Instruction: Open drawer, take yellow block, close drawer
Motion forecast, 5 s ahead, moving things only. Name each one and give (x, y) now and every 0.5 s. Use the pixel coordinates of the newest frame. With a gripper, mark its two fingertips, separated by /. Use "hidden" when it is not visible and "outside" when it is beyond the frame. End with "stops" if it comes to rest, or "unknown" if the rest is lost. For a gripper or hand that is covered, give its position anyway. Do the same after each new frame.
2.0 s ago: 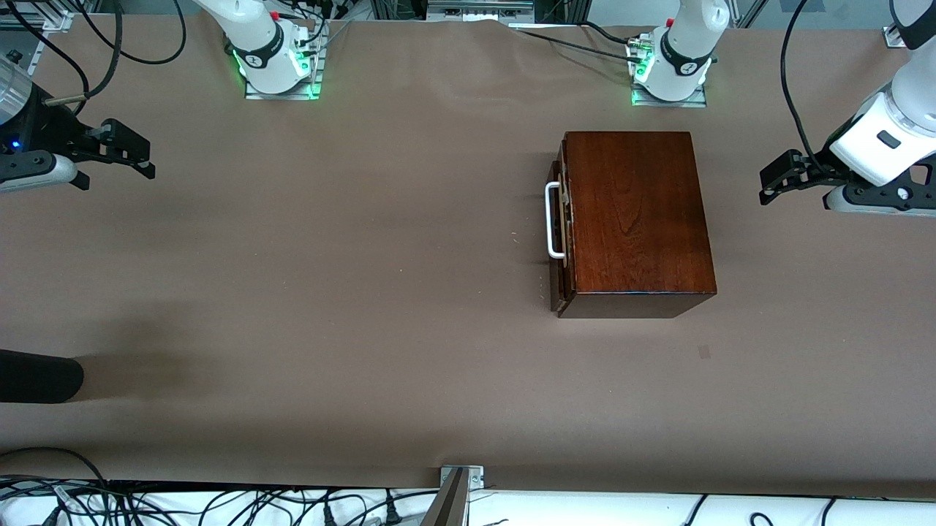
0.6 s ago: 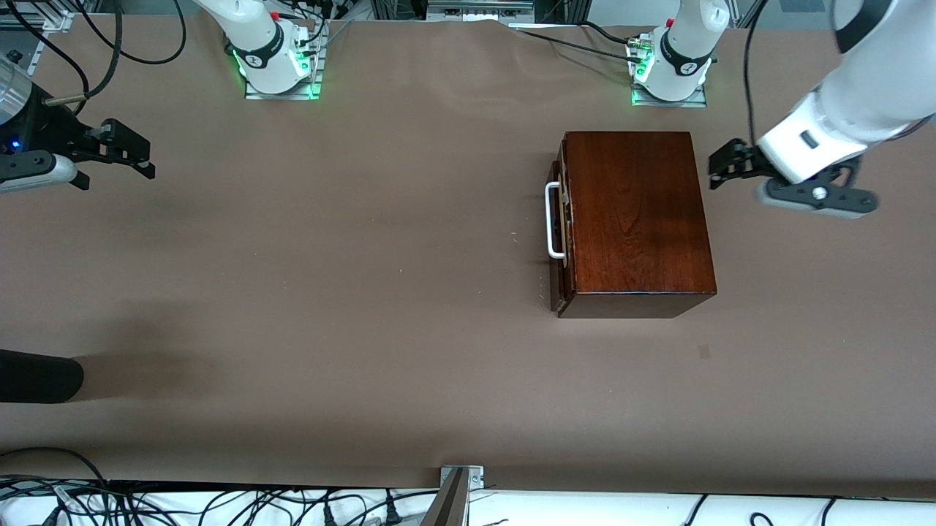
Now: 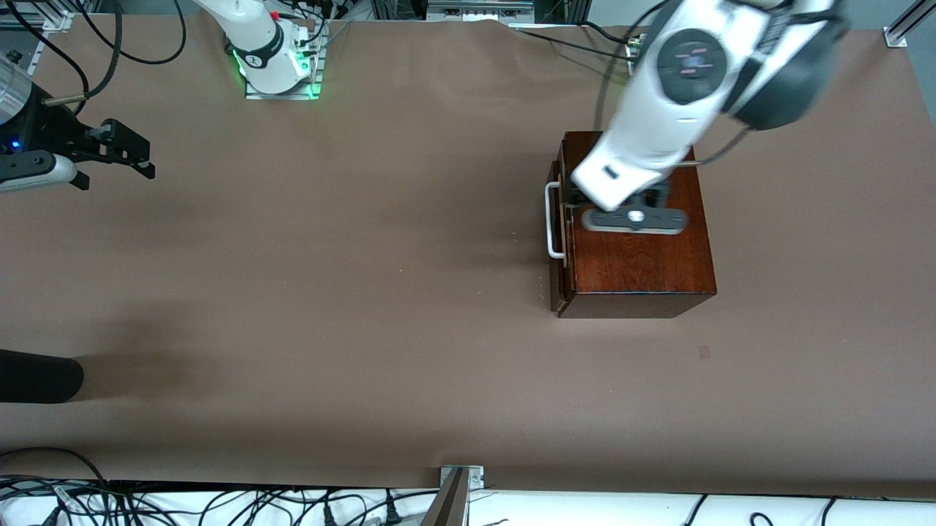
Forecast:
wooden drawer with white handle: (613, 224) (613, 224) (613, 224) (613, 224) (613, 224) (605, 224) (598, 224) (584, 224) (570, 224) stops
yellow block: hidden hidden hidden hidden hidden hidden (569, 206) (555, 207) (541, 207) stops
robot's left gripper: (577, 204)/(630, 206) (522, 206)/(568, 202) (522, 213)/(565, 207) (521, 216)/(562, 211) (518, 220)/(558, 214) (509, 226)/(548, 221) (495, 229)/(534, 224) (472, 228)/(512, 224) (461, 228)/(500, 225) (469, 210)/(512, 206) (549, 189)/(603, 186)

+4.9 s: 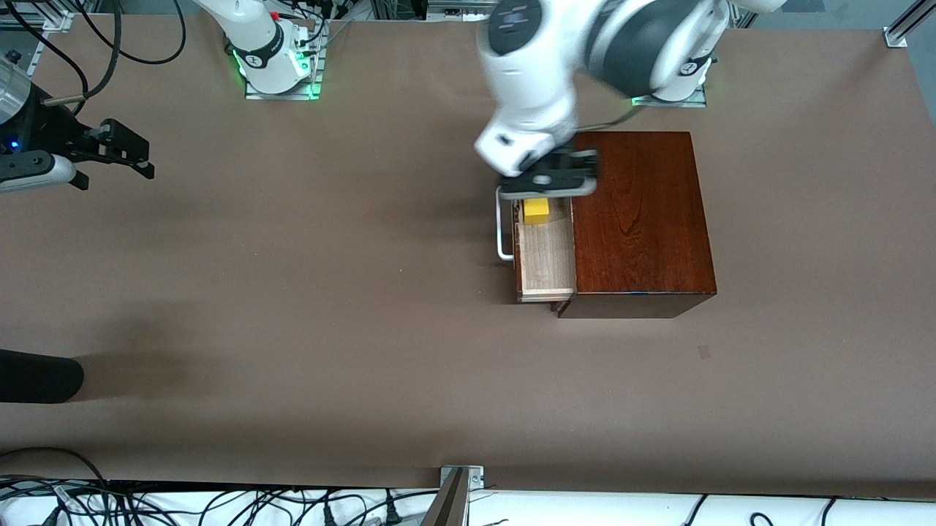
robot's left gripper: (530, 188)/(581, 184) (663, 194)/(723, 200) (760, 209)/(819, 212) (757, 200)/(814, 202) (755, 200)/(812, 202) (751, 199)/(808, 202) (746, 198)/(803, 201) stops
robot's right gripper: (89, 184)/(150, 174) (114, 186)/(173, 173) (177, 202)/(232, 184) (254, 203)/(301, 177) (387, 195)/(420, 156) (492, 202)/(508, 163) (525, 208)/(532, 170) (527, 212)/(528, 176) (527, 217)/(529, 181) (529, 220)/(532, 185) (531, 222)/(533, 199)

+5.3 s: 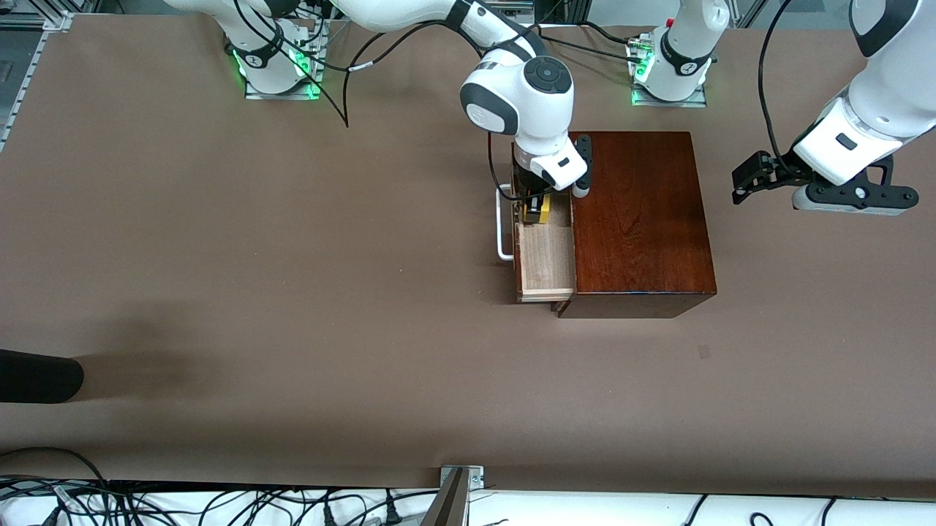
wooden drawer with white handle: (565, 224) (565, 224) (565, 224) (565, 224) (565, 224) (565, 224) (565, 224) (579, 224) (596, 224) (613, 224) (613, 224)
yellow block: (535, 207) (528, 190) (468, 198) (337, 240) (206, 282) (217, 263) (244, 256) (251, 254) (253, 253) (256, 251) (261, 253)
robot's left gripper: (741, 195)/(798, 199) (740, 194)/(797, 198) (721, 169)/(779, 177) (649, 143)/(694, 172) (546, 128)/(576, 168) (480, 160)/(495, 202) (490, 194)/(486, 234) (502, 198)/(498, 238) (520, 196)/(518, 237) (546, 197)/(547, 239) (548, 197)/(550, 239)
robot's right gripper: (532, 222)/(534, 202) (536, 213)/(539, 191) (458, 206)/(471, 180) (290, 283)/(317, 259) (197, 283)/(223, 268) (205, 259)/(231, 253) (236, 254)/(260, 252) (251, 241)/(272, 242) (257, 240)/(278, 241) (246, 246)/(270, 247) (219, 241)/(261, 242)

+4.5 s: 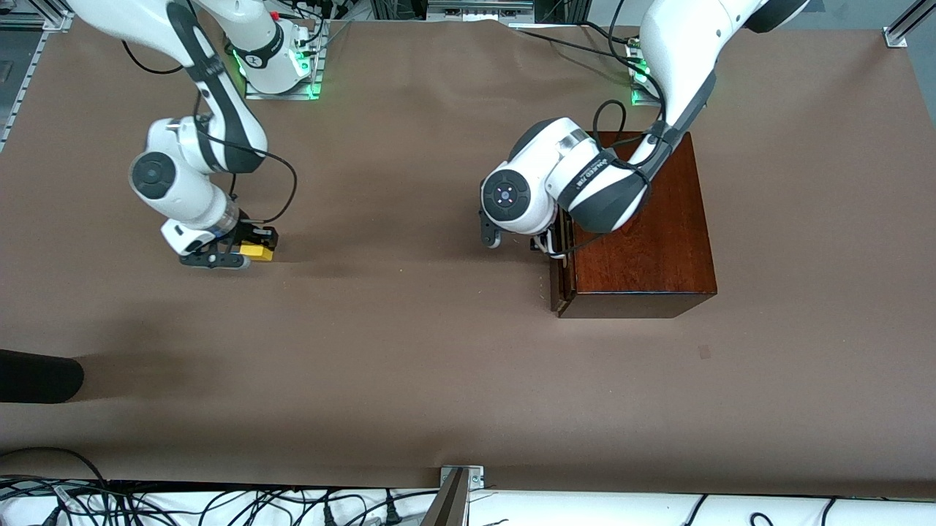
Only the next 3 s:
robot's left gripper: (546, 197)/(547, 239) (548, 197)/(550, 239) (584, 197)/(594, 245) (677, 197)/(705, 249) (750, 220)/(805, 262) (776, 193)/(841, 208) (770, 183)/(831, 188)
robot's right gripper: (246, 246)/(270, 247) (219, 241)/(261, 242) (191, 238)/(239, 235) (150, 206)/(205, 200) (136, 189)/(191, 180) (131, 189)/(186, 179) (114, 192)/(171, 184)

